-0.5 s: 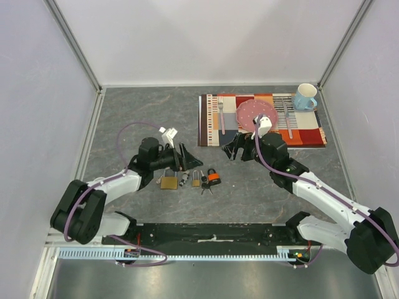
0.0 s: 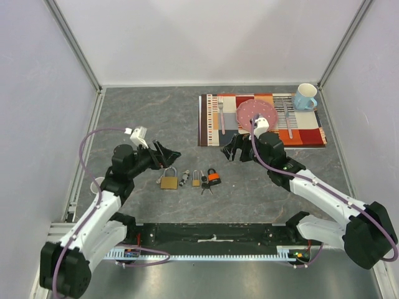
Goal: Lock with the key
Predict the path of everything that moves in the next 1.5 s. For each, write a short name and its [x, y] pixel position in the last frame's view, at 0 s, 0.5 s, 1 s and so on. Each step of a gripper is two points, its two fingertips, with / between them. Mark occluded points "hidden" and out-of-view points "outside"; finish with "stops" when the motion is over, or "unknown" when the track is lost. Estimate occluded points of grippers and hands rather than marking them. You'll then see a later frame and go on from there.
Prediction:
robot's left gripper: [168, 154]/[179, 153] [152, 162]/[166, 159] [151, 160]/[165, 157] [151, 158]/[165, 155]

